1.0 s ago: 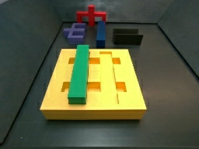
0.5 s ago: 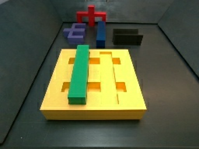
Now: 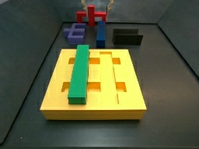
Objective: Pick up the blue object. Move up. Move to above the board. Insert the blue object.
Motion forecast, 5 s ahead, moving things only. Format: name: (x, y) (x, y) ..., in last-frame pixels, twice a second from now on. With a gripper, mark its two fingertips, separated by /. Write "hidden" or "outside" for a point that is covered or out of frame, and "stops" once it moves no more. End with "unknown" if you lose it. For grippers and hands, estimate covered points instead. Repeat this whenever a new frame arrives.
robot gripper: (87, 16)/(107, 16) (87, 26)/(106, 26) (88, 31)/(107, 30) (87, 32)/(106, 31) (89, 33)/(105, 33) (93, 34)/(102, 34) (94, 33)/(103, 33) (95, 33)/(105, 33) (95, 32)/(105, 32) outside outside

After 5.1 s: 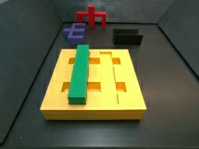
blue rectangular bar: hidden hidden hidden hidden (113, 22) (113, 32) (113, 49) (112, 62) (110, 69) (109, 72) (109, 72)
robot gripper: outside outside outside outside (100, 16)/(121, 16) (100, 28)/(121, 27) (102, 47)/(121, 46) (102, 61)/(120, 60) (101, 66)/(118, 66) (100, 70)/(117, 70) (99, 72)/(116, 72)

